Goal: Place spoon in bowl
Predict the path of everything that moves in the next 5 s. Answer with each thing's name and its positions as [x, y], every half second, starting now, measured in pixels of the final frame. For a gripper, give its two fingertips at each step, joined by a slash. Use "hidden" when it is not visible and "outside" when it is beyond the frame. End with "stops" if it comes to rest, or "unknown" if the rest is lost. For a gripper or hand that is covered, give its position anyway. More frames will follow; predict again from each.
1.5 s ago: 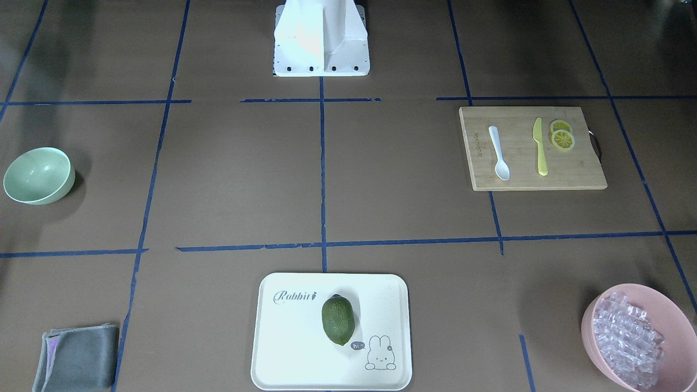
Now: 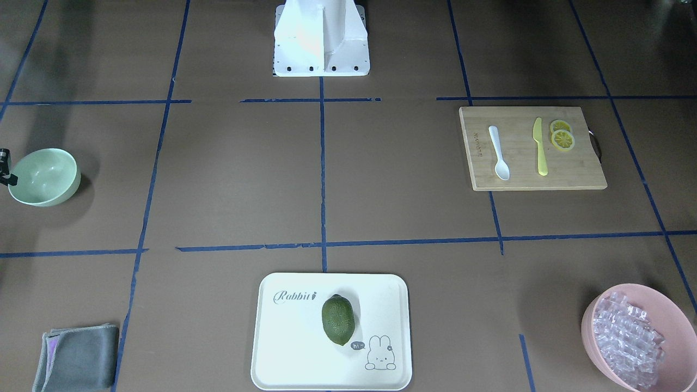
light green bowl: [45, 177] [79, 183] [187, 179] [276, 173] [317, 168] [319, 167] stops
robot's left gripper: outside outside outside outside outside outside outside outside outside outside outside/[690, 155]
robot's right gripper: [14, 178]/[12, 178] [48, 183]/[46, 183] [162, 181]/[160, 181] [251, 165]/[250, 164] [295, 161]/[294, 161] [296, 162]/[294, 162] [300, 160]/[295, 159] [304, 163]/[273, 157] [216, 195]/[173, 193] [80, 202]/[31, 207] outside

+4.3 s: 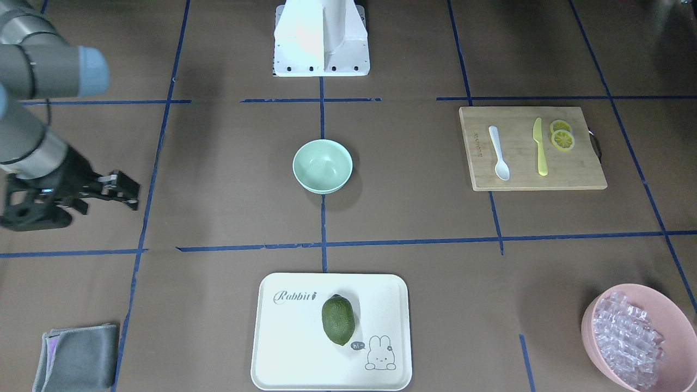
white plastic spoon: [499, 155] [499, 155] [499, 155] [499, 155] [499, 155] [499, 155] [499, 155] [495, 155] [482, 155] [470, 155] [426, 151]
robot's left gripper: outside outside [680, 167]/[634, 157] [590, 165]/[551, 160] [542, 157]/[506, 154] [525, 154]/[491, 150] [510, 155]/[488, 152] [504, 155]/[491, 153] [500, 154]/[493, 153] [473, 153]/[467, 152] [421, 146]/[415, 144]
robot's right gripper: [131, 203]/[85, 207] outside outside outside outside outside stops

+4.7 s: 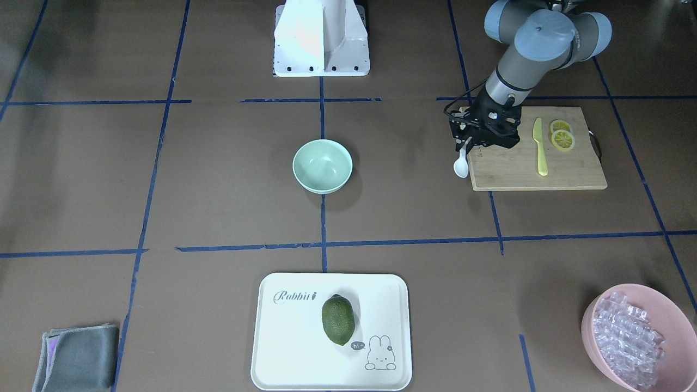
white plastic spoon: [464, 155] [392, 148] [340, 146] [329, 153] stops
robot's left gripper: [452, 153]/[446, 151] [392, 138]/[385, 135] [331, 147]/[324, 145] [325, 158]/[318, 156] [330, 157]/[318, 153] [347, 159]/[311, 148] [394, 170]/[356, 159] [484, 181]/[444, 166] [635, 165]/[592, 151] outside/[679, 125] outside

